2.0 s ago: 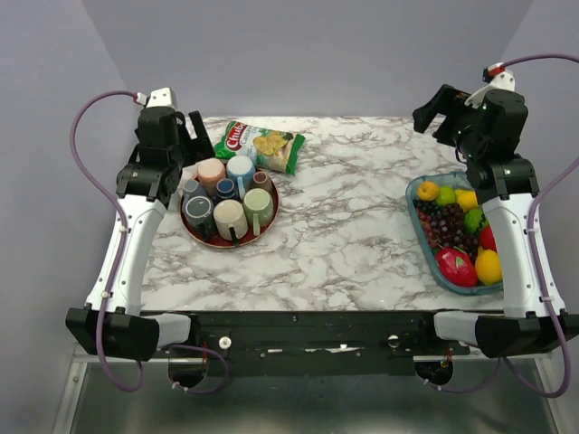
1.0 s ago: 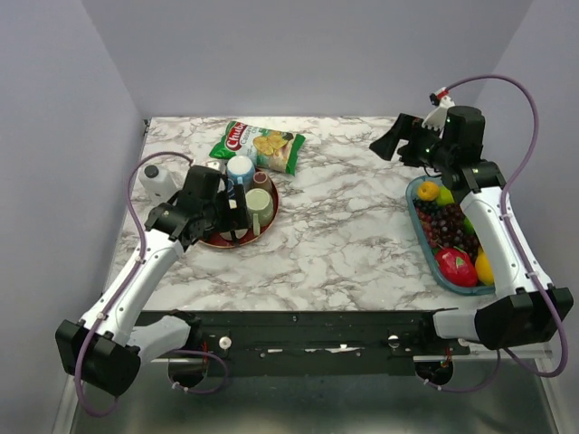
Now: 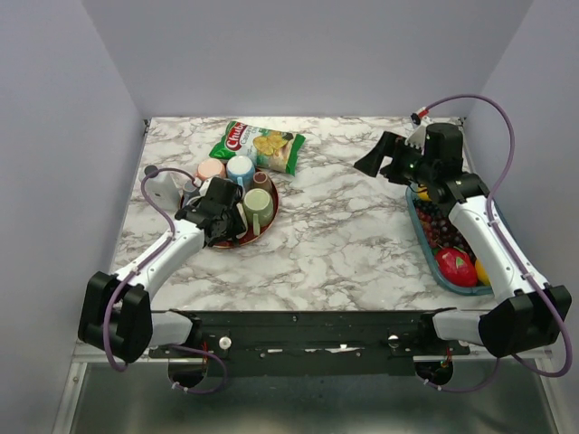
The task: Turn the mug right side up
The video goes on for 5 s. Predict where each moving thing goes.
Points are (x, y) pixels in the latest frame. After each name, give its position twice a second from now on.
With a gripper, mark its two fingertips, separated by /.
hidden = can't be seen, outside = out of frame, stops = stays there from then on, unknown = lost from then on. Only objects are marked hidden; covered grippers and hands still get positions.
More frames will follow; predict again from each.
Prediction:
cream mug with black handle: (231, 220) (231, 219) (231, 218) (231, 207) (254, 157) (309, 97) (340, 86) (343, 85) (343, 85) (347, 90) (370, 109)
robot's left gripper: (229, 234)/(242, 229) (232, 233)/(240, 230) (234, 232)/(237, 231) (230, 221)/(233, 220) (251, 177)/(254, 175) (309, 111)/(310, 109) (335, 108)/(336, 107) (338, 109)/(339, 108) (339, 110)/(340, 110) (326, 128)/(341, 128) (291, 153)/(317, 153)
robot's right gripper: (356, 164)/(379, 170) (358, 168)/(381, 174) (360, 168)/(384, 174) (361, 167)/(384, 174) (344, 165)/(359, 175) (338, 146)/(342, 153) (342, 122)/(342, 125) (344, 113)/(343, 115) (345, 114)/(345, 115) (352, 112)/(354, 114) (374, 127)/(378, 127)

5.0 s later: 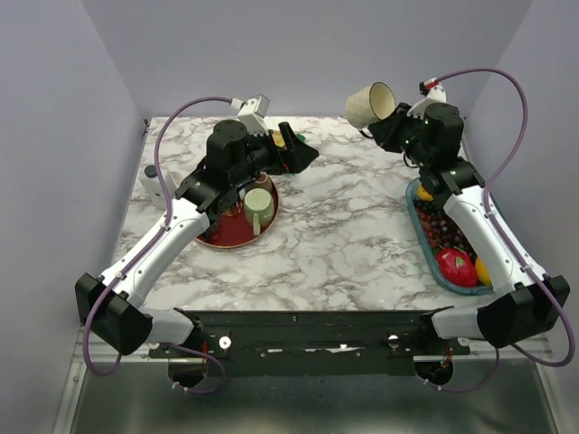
cream mug with black handle: (370, 106) (376, 151) (377, 167) (376, 173) stops
light green mug: (259, 209) (259, 209) (259, 209) (259, 209) (259, 209) (259, 209) (259, 209) (259, 209) (260, 209) (276, 170) (293, 131)
robot's left gripper: (292, 153)/(317, 152) (278, 173)/(305, 172) (271, 185)/(299, 184) (266, 193)/(294, 192) (257, 209)/(285, 208) (249, 218)/(276, 219) (249, 224)/(270, 226) (255, 223)/(267, 223) (257, 221)/(260, 221) (255, 215)/(258, 215) (276, 171)/(279, 171)
robot's right gripper: (373, 125)/(376, 126) (380, 166)/(384, 166) (378, 177)/(382, 177) (377, 183)/(381, 183) (370, 185)/(390, 186) (367, 168)/(397, 170) (352, 163)/(379, 167) (351, 166)/(377, 170) (353, 167)/(379, 169) (354, 169)/(381, 171) (334, 156)/(350, 155)

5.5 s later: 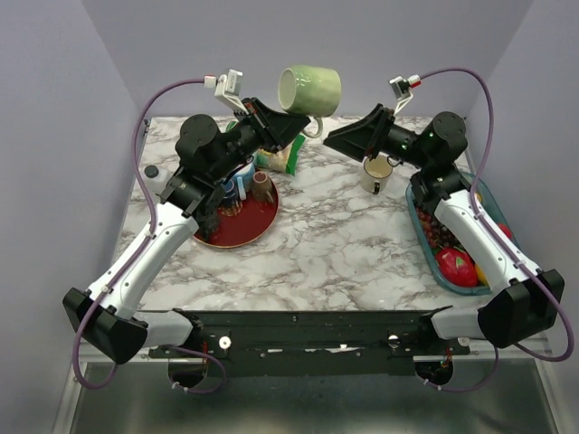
light green mug: (309, 92) (320, 84) (325, 81) (327, 86) (330, 94) (345, 131) (344, 161) (346, 171) stops
robot's left gripper: (305, 116)/(308, 116) (318, 108)/(319, 108) (320, 105)/(321, 106) (312, 109)/(324, 113) (267, 121)/(296, 122) (247, 135)/(279, 135) (247, 148)/(279, 147) (247, 156)/(279, 156) (245, 159)/(277, 158) (245, 166)/(277, 165) (258, 194)/(281, 190)
robot's right gripper: (326, 138)/(329, 133) (322, 123)/(318, 119) (320, 117)/(320, 116) (321, 120)/(321, 120) (329, 124)/(330, 124) (344, 155)/(347, 155) (347, 180)/(350, 180) (349, 187)/(351, 187) (347, 190)/(353, 190) (334, 179)/(358, 180) (334, 163)/(360, 166)

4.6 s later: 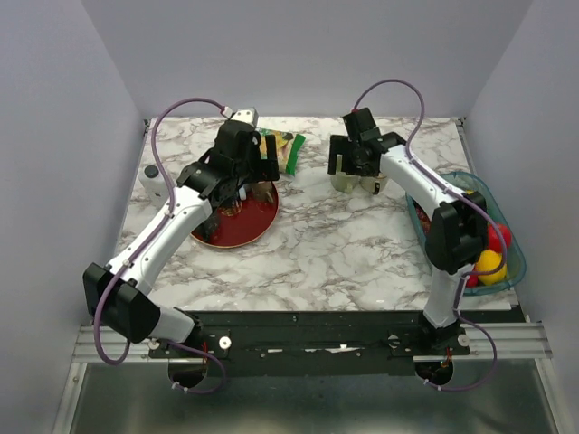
small brown striped mug: (262, 186) hidden hidden hidden hidden hidden hidden (268, 178) (286, 161) (310, 125) (315, 109)
robot's left gripper: (246, 169)/(277, 168) (259, 198)/(280, 194) (260, 198)/(274, 193) (262, 194)/(272, 190) (265, 195)/(269, 193) (266, 195)/(266, 195) (266, 194)/(266, 194) (269, 184)/(269, 184) (286, 170)/(286, 170) (310, 136)/(310, 136) (314, 122)/(314, 122)
robot's right gripper: (332, 172)/(360, 174) (334, 167)/(358, 169) (336, 176)/(359, 178) (337, 176)/(360, 179) (337, 177)/(360, 178) (338, 177)/(360, 178) (337, 177)/(359, 179) (330, 180)/(351, 182) (317, 176)/(334, 179) (307, 156)/(321, 160) (310, 137)/(319, 141)

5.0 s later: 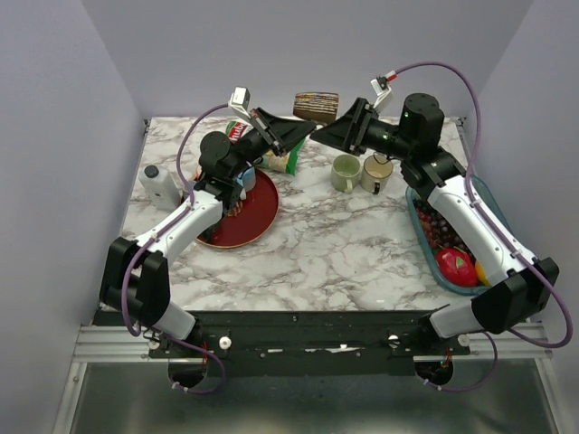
small brown striped mug: (316, 108) (311, 103) (308, 100) (312, 110) (325, 134) (314, 165) hidden hidden (315, 173) stops
robot's left gripper: (314, 122)/(314, 122) (312, 119)/(312, 119) (310, 118)/(310, 118) (302, 141)/(313, 134) (243, 162)/(272, 157) (219, 180)/(250, 172) (210, 192)/(241, 182) (208, 195)/(239, 186) (199, 213)/(230, 203) (195, 232)/(220, 224) (202, 230)/(220, 226)
robot's right gripper: (311, 136)/(319, 140) (314, 125)/(317, 127) (314, 124)/(314, 124) (319, 130)/(319, 130) (322, 159)/(322, 159) (317, 175)/(317, 175) (319, 186)/(319, 186) (311, 185)/(331, 181) (306, 173)/(334, 169) (312, 175)/(339, 173) (316, 174)/(342, 174)

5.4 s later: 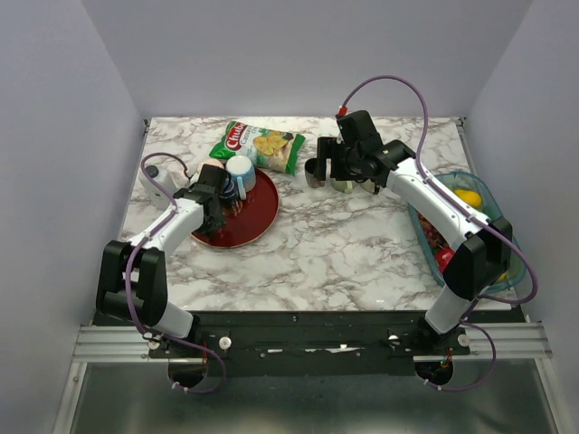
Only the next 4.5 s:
dark grey-green mug: (205, 214) (208, 213) (211, 210) (234, 166) (263, 109) (283, 78) (292, 74) (293, 74) (297, 75) (302, 77)
robot's left gripper: (205, 230)/(216, 227) (212, 227)/(212, 227) (213, 225)/(213, 225) (235, 187)/(236, 186) (268, 122)/(269, 122) (282, 104)/(283, 104) (290, 102)/(290, 102) (292, 104)/(292, 104) (293, 104)/(293, 104) (293, 112)/(298, 111)
robot's right gripper: (316, 175)/(341, 174) (316, 175)/(341, 175) (316, 174)/(341, 174) (302, 165)/(327, 164) (287, 155)/(304, 150) (284, 128)/(295, 124) (290, 112)/(296, 109) (296, 107)/(300, 106) (301, 105)/(302, 106) (312, 105)/(313, 106)

